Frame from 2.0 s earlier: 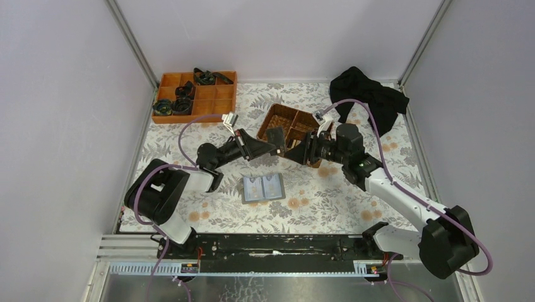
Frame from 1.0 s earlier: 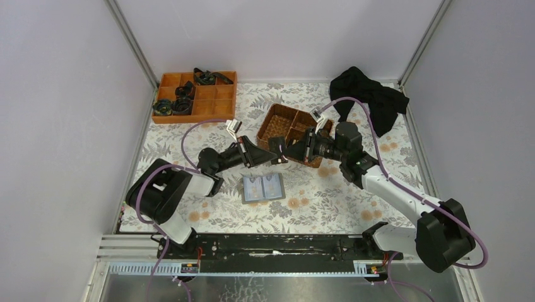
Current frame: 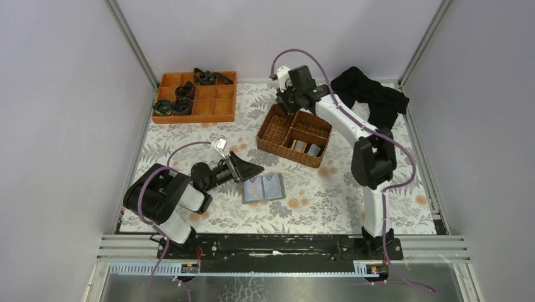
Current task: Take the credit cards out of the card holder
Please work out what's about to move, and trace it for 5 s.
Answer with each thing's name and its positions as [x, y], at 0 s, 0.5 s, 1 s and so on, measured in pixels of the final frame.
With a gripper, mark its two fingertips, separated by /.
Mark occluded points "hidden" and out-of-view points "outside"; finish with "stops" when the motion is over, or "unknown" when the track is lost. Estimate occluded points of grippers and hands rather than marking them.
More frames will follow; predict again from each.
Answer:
black credit card: [283, 103] [283, 103] [283, 111] [280, 114] [280, 118] [281, 122] stops
robot's left gripper: [261, 169]/[263, 166] [261, 173]/[263, 171] [262, 174]/[264, 171] [262, 174]/[264, 171] [262, 173]/[264, 170] [261, 174]/[261, 174] [256, 187]/[256, 187] [254, 193]/[254, 193] stops
robot's right gripper: [285, 104]/[285, 104] [289, 102]/[289, 102] [285, 111]/[285, 111] [281, 114]/[283, 110] [281, 116]/[287, 108] [281, 126]/[291, 118] [274, 186]/[278, 183] [262, 187]/[264, 186] [256, 185]/[264, 182] [252, 185]/[259, 182] [253, 190]/[258, 189]

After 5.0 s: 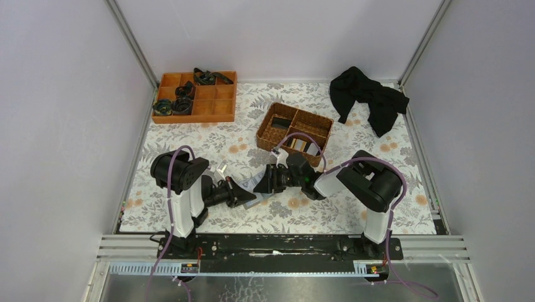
grey-blue card holder: [258, 189] [257, 197] [257, 196] [257, 196] [256, 199] [255, 198] [253, 195] [253, 192] [253, 192] [249, 196] [244, 201]
silver credit card: [250, 193] [247, 199] [248, 199] [248, 199] [247, 200] [245, 199] [243, 198] [244, 197] [245, 197] [241, 201] [236, 205]
robot's left gripper: [255, 196]/[255, 196] [255, 191]/[255, 191] [245, 185]/[245, 185] [242, 195]/[242, 195] stops
robot's right gripper: [253, 190]/[258, 189] [250, 195]/[254, 193] [251, 196]/[256, 195] [253, 196]/[258, 194] [251, 198]/[255, 198] [250, 200]/[253, 200] [248, 191]/[251, 191] [249, 186]/[251, 186] [247, 188]/[249, 188] [242, 194]/[244, 194] [242, 199]/[244, 198]

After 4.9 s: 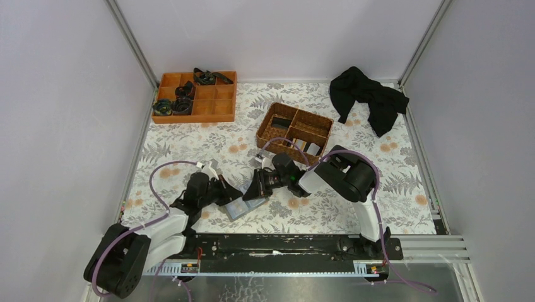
grey-blue card holder: [244, 201] [244, 201] [244, 201] [244, 201] [245, 200] [248, 199] [249, 198] [250, 197] [251, 198] [251, 203] [255, 196]
silver credit card: [236, 205] [236, 205] [236, 205] [236, 205] [237, 204] [240, 202] [241, 201] [242, 200] [242, 199] [243, 199] [248, 197]
robot's left gripper: [243, 194]/[243, 194] [239, 183]/[239, 183] [237, 207]/[237, 207] [226, 208]/[226, 208] [226, 206]/[226, 206] [232, 202]/[232, 202] [235, 201]/[235, 201] [237, 199]/[237, 199] [239, 196]/[239, 196] stops
robot's right gripper: [242, 199]/[243, 199] [241, 198]/[243, 197] [240, 197]/[242, 196] [241, 196]/[243, 196] [241, 196]/[243, 196] [241, 193]/[246, 193] [243, 192]/[247, 192] [243, 191]/[247, 191] [248, 193]/[249, 193] [248, 200]/[248, 200] [252, 191]/[253, 191]

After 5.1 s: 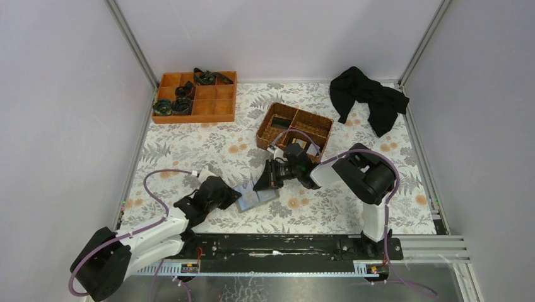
silver credit card: [248, 196] [250, 194] [251, 194] [252, 193] [255, 191] [260, 180] [267, 160] [273, 115] [279, 119] [278, 119] [275, 132]
robot's left gripper: [242, 195]/[242, 195] [243, 197]/[243, 197] [245, 197]/[245, 197] [245, 197]/[245, 197] [247, 196]/[247, 196] [247, 196]/[247, 196] [246, 196]/[246, 196] [241, 195]/[250, 190] [242, 193]/[252, 188] [243, 192]/[252, 187] [249, 188]/[257, 184]
robot's right gripper: [253, 189]/[254, 189] [253, 185]/[254, 185] [251, 190]/[251, 189] [251, 190]/[252, 190] [256, 188]/[257, 187] [261, 183]/[261, 183] [270, 166]/[270, 166] [276, 109]/[276, 109] [280, 114]/[280, 114] [279, 116]/[279, 116] [280, 130]/[280, 130]

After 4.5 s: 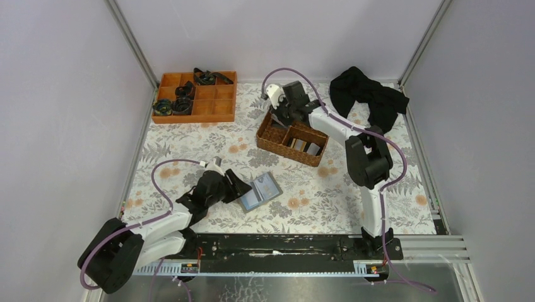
silver credit card: [278, 119] [275, 132] [272, 145] hidden hidden hidden hidden hidden hidden hidden hidden
robot's left gripper: [243, 192]/[252, 187] [249, 188]/[257, 184] [251, 187]/[259, 183] [251, 187]/[259, 183] [252, 187]/[259, 183] [251, 186]/[258, 183] [251, 186]/[258, 183] [246, 188]/[253, 184] [238, 192]/[241, 190] stops
robot's right gripper: [279, 115]/[279, 115] [280, 130]/[280, 130] [267, 140]/[267, 140] [274, 137]/[274, 137] [277, 139]/[277, 139] [275, 144]/[275, 144] [273, 146]/[275, 140] [273, 136]/[284, 122] [265, 185]/[271, 176] [262, 188]/[268, 180] [264, 185]/[268, 180]

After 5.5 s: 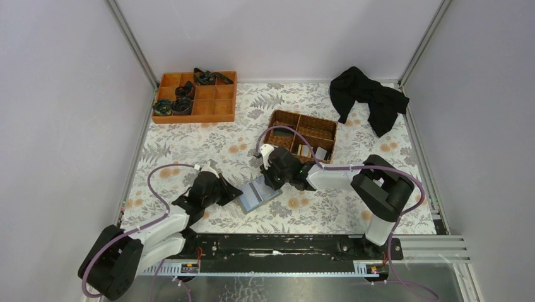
robot's left gripper: [243, 193]/[243, 193] [248, 184]/[250, 183] [256, 186]/[257, 185] [262, 182]/[267, 180] [270, 186]/[275, 184] [269, 186]/[274, 185] [259, 185]/[261, 184] [259, 188]/[262, 187] [262, 190]/[265, 189] [265, 190]/[267, 189] [270, 191]/[272, 190]
robot's right gripper: [265, 181]/[265, 181] [264, 182]/[264, 182] [267, 179]/[267, 179] [272, 176]/[272, 176] [280, 175]/[280, 175] [280, 172]/[280, 172] [272, 185]/[272, 185] [274, 188]/[274, 188] [278, 187]/[278, 187] [284, 193]/[284, 193] [282, 192]/[282, 192]

